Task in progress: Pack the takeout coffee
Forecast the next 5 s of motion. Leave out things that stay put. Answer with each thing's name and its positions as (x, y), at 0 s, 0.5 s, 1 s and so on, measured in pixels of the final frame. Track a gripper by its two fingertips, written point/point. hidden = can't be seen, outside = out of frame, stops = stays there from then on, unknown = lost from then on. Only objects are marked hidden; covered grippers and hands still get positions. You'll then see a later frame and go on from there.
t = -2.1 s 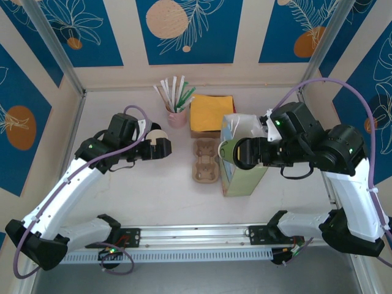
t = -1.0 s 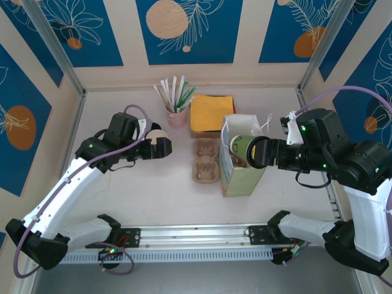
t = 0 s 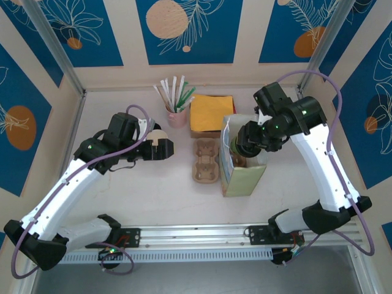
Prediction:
green coffee cup with black lid: (246, 145) (244, 149) (244, 152) (243, 154) (242, 157) (243, 159) (243, 161) stops
robot's right gripper: (244, 143)/(260, 146) (240, 146)/(256, 148) (238, 152)/(254, 153) (238, 155)/(253, 156) (237, 158)/(252, 158) (237, 160)/(252, 161) (238, 163)/(253, 164) (237, 164)/(253, 164) (235, 163)/(250, 163) stops

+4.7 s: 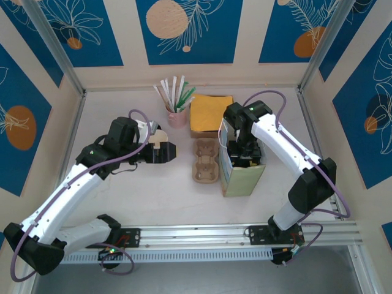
robot's left gripper: (158, 152)/(176, 152) (158, 151)/(177, 150) (159, 150)/(177, 149) (159, 150)/(177, 148) (160, 150)/(178, 148) (161, 149)/(179, 148) (163, 151)/(180, 149) stops

